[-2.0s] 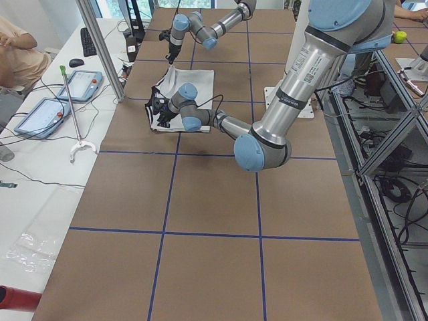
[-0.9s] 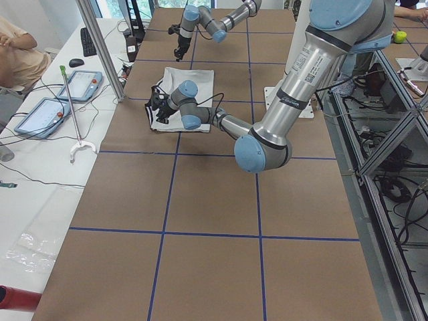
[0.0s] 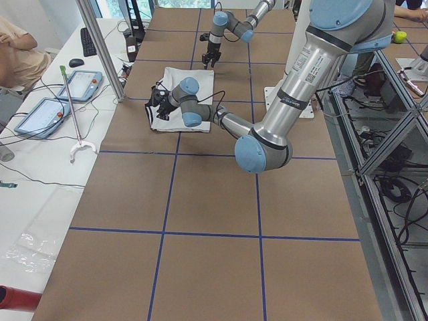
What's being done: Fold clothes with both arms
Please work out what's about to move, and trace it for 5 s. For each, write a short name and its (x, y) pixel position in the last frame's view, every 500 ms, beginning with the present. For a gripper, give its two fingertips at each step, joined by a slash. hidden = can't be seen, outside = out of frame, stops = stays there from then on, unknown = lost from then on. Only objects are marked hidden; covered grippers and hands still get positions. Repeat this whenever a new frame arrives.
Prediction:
white shirt with black trim: (183, 100) (183, 100) (183, 100) (183, 100) (193, 97) (205, 94) (215, 91) (224, 89) (232, 87) stops
robot's left gripper: (158, 118)/(158, 113) (158, 118)/(158, 113) (158, 118)/(158, 113) (158, 117)/(158, 112) (158, 114)/(158, 110) (163, 109)/(164, 103) (179, 103)/(179, 97) (207, 102)/(205, 94) (225, 110)/(221, 102) (235, 120)/(231, 113) (236, 121)/(232, 115)
robot's right gripper: (205, 71)/(212, 69) (205, 71)/(212, 71) (206, 72)/(213, 72) (209, 72)/(210, 72) (214, 67)/(214, 67) (235, 66)/(235, 66) (266, 65)/(266, 65) (272, 63)/(273, 62) (247, 60)/(255, 57) (222, 64)/(230, 61) (214, 62)/(222, 60)

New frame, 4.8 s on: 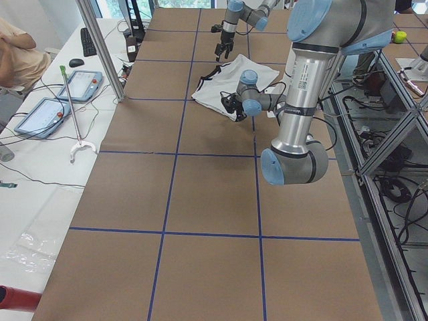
white shirt with black trim: (234, 87) (232, 88) (229, 90) (227, 91) (212, 101) (204, 105) (201, 106) (197, 107) stops
robot's left gripper: (236, 122)/(232, 115) (236, 121)/(233, 115) (234, 120)/(234, 120) (216, 123)/(216, 123) (167, 117)/(167, 117) (149, 113)/(149, 112) (160, 110)/(159, 103) (164, 109)/(162, 101) (164, 111)/(162, 103) stops
robot's right gripper: (215, 62)/(223, 60) (213, 62)/(221, 60) (213, 64)/(220, 61) (211, 65)/(219, 62) (210, 65)/(218, 62) (209, 65)/(217, 63) (208, 74)/(216, 71) (220, 84)/(222, 76) (224, 94)/(222, 84) (227, 91)/(224, 81) (228, 83)/(225, 73)

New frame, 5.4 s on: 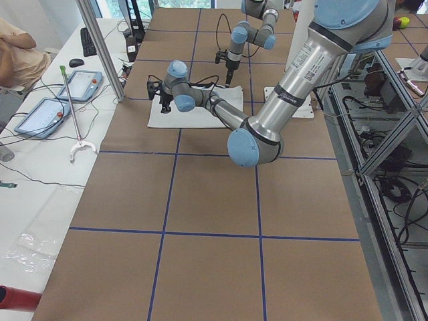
white shirt with black trim: (197, 107) (197, 107) (197, 107) (197, 107) (197, 107) (197, 107) (199, 106) (206, 104) (207, 104) stops
robot's left gripper: (162, 113)/(161, 104) (162, 114)/(161, 105) (163, 113)/(161, 105) (163, 112)/(162, 103) (164, 113)/(162, 104) (163, 112)/(162, 103) (164, 112)/(163, 103) (186, 107)/(184, 97) (224, 111)/(220, 102) (251, 119)/(245, 110) (259, 122)/(253, 114)
robot's right gripper: (227, 88)/(228, 79) (229, 94)/(235, 88) (233, 96)/(240, 91) (234, 97)/(241, 92) (235, 97)/(239, 93) (236, 95)/(238, 94) (236, 94)/(237, 93) (243, 88)/(243, 87) (247, 87)/(248, 86) stops

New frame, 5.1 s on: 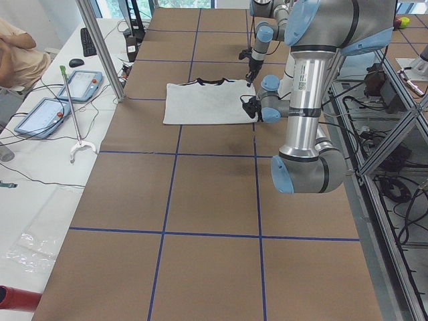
white shirt with black trim: (210, 103) (210, 103) (211, 102) (213, 101) (216, 100) (215, 100) (209, 101) (205, 102) (203, 102) (201, 102) (199, 102)
robot's left gripper: (259, 122)/(253, 115) (259, 122)/(255, 117) (256, 118)/(256, 117) (260, 104)/(260, 103) (264, 95)/(264, 95) (246, 88)/(246, 87) (225, 86)/(225, 86) (214, 94)/(214, 93) (206, 98)/(206, 98) (194, 103)/(194, 102) (189, 106)/(189, 105)
robot's right gripper: (248, 87)/(249, 87) (248, 87)/(249, 86) (248, 86)/(249, 85) (254, 83)/(255, 82) (257, 78)/(258, 77) (241, 70)/(242, 70) (225, 69)/(226, 69) (210, 73)/(212, 73) (200, 79)/(201, 79) (191, 83)/(192, 83) (188, 85)/(189, 85)

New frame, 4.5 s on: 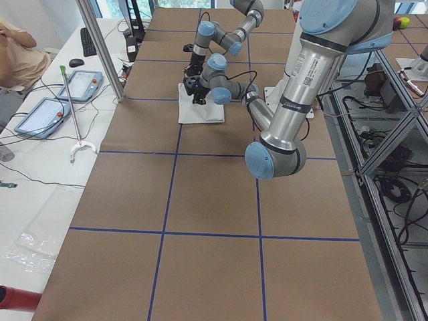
robot's left gripper: (194, 103)/(194, 102) (189, 106)/(189, 105) (181, 103)/(181, 103) (178, 103)/(178, 103) (176, 106)/(176, 106) (166, 115)/(164, 107) (162, 123)/(163, 115) (155, 140)/(159, 132) (143, 161)/(149, 153) (141, 173)/(148, 163) (144, 203)/(153, 188)
robot's right gripper: (191, 83)/(192, 83) (188, 85)/(189, 85) (187, 83)/(188, 83) (189, 80)/(190, 80) (186, 80)/(191, 79) (177, 76)/(188, 73) (176, 66)/(184, 62) (182, 44)/(186, 39) (189, 26)/(190, 20) (198, 13)/(199, 8) (206, 13)/(207, 9)

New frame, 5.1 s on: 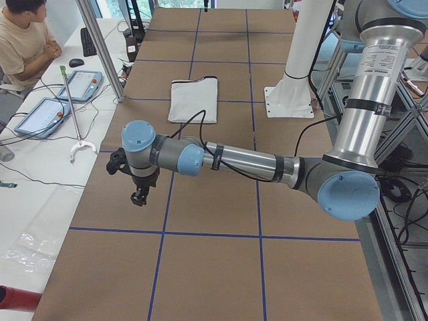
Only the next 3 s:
robot's left gripper: (145, 208)/(154, 191) (150, 219)/(159, 196) (163, 213)/(172, 191) (163, 210)/(172, 188) (167, 216)/(175, 193) stops

